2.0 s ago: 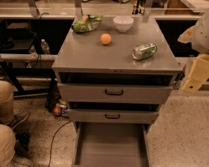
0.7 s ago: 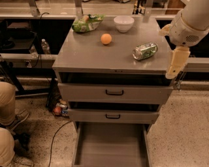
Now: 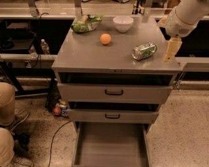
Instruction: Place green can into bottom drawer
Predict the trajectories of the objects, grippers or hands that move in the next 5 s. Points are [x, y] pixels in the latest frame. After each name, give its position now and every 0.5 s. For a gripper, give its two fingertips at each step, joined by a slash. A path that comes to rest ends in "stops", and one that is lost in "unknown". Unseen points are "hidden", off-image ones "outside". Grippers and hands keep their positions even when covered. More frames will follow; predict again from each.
green can: [145, 51] [145, 51] [145, 51] [145, 51] [145, 51] [145, 51] [145, 51] [145, 52] [145, 53] [146, 50] [149, 55]
robot gripper: [166, 63]/[157, 25] [161, 61]/[152, 24] [157, 61]/[149, 26] [154, 63]/[145, 29] [151, 64]/[142, 31] [149, 65]/[140, 33] [148, 66]/[138, 35] [147, 63]/[139, 40] [145, 61]/[140, 45] [146, 60]/[141, 43] [149, 66]/[143, 48]

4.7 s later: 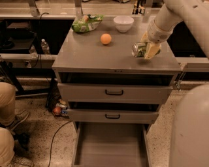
green can: [146, 50] [150, 58] [154, 67] [151, 74] [144, 93] [138, 107] [134, 114] [126, 124] [115, 128] [108, 131] [108, 135]
robot gripper: [147, 59]/[141, 42] [150, 69]/[144, 50] [154, 79]/[147, 59] [151, 85]/[144, 66] [144, 104]/[139, 85] [138, 118]/[135, 99] [133, 124]/[131, 106] [125, 133]/[124, 115] [113, 137]/[114, 120] [106, 140]/[108, 123] [106, 143]/[108, 127]

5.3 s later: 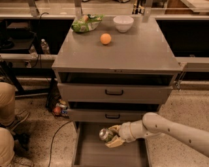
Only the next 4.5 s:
green can: [108, 137] [109, 142] [109, 146] [109, 146] [110, 145] [110, 146] [110, 146] [110, 147] [108, 147] [107, 148]
robot gripper: [106, 145]/[108, 129] [107, 150]/[108, 134] [107, 153]/[109, 139] [106, 153]/[110, 139] [106, 151]/[110, 138] [105, 150]/[111, 140] [105, 150]/[111, 141] [104, 151]/[111, 142] [103, 153]/[111, 141] [102, 154]/[111, 140]

